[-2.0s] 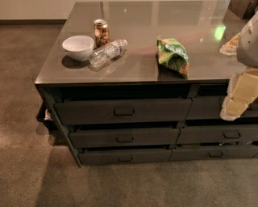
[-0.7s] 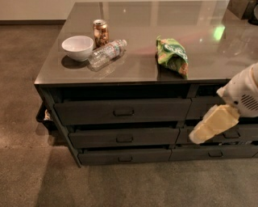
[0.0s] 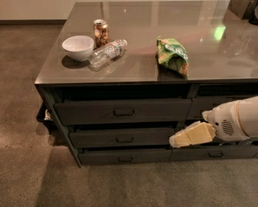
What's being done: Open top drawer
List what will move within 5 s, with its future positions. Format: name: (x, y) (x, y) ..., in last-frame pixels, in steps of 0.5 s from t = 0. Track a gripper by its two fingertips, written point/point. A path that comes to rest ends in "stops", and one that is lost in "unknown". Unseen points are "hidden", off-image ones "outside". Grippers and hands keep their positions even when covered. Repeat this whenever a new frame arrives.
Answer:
robot gripper with yellow fingers: (171, 142)/(189, 125) (163, 138)/(179, 124) (155, 133)/(168, 122) (147, 126)/(157, 118) (138, 115)/(147, 110) (142, 107)/(149, 105) (148, 102)/(152, 101) (150, 100)/(153, 99) (147, 97)/(150, 97) (142, 99)/(146, 98) (139, 99)/(143, 97)

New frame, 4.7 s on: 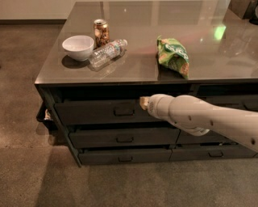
robot gripper with yellow fingers: (141, 99)/(144, 98) (138, 98)/(142, 97) (136, 97)/(139, 96) (133, 97)/(136, 95) (131, 97)/(134, 95) (129, 97)/(131, 95) (128, 97)/(130, 95) (127, 97)/(130, 95) (127, 97)/(130, 96) (128, 98)/(131, 96) (129, 99)/(132, 97)

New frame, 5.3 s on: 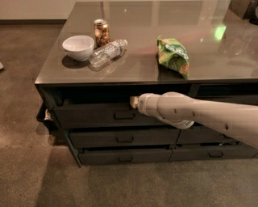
robot gripper with yellow fingers: (130, 100)/(132, 98) (132, 101)/(134, 99) (133, 102)/(135, 100) (135, 103)/(137, 101) (136, 104)/(138, 102) (137, 105)/(139, 103) (137, 105)/(139, 103) (140, 105)/(141, 103) (140, 104)/(141, 102) (137, 104)/(138, 102) (136, 105)/(137, 103)

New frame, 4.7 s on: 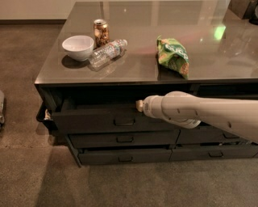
dark gray drawer: (123, 116) (123, 116) (123, 116) (123, 117) (123, 117) (123, 118) (124, 118) (124, 120) (124, 122) (124, 123) (124, 125)
robot gripper with yellow fingers: (136, 104)/(137, 102) (136, 105)/(137, 103) (135, 106)/(136, 103) (136, 106)/(138, 104) (138, 106)/(139, 104) (138, 107)/(140, 105) (139, 107)/(141, 105) (141, 108)/(142, 106) (142, 109)/(144, 107) (144, 111)/(145, 109) (146, 113)/(146, 111)

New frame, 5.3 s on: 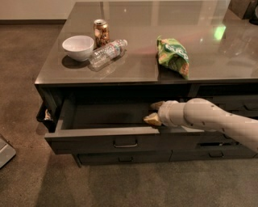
dark gray drawer: (124, 127) (124, 128) (125, 131) (125, 131) (125, 131) (125, 131) (125, 131) (125, 131) (125, 131) (125, 134) (125, 140)
robot gripper with yellow fingers: (144, 119)/(151, 106) (147, 127)/(159, 95) (152, 132)/(162, 89) (154, 127)/(160, 89) (153, 118)/(156, 98) (154, 115)/(155, 103) (154, 112)/(154, 109) (155, 121)/(155, 118) (156, 130)/(156, 127) (156, 137)/(156, 131) (161, 149)/(158, 132)

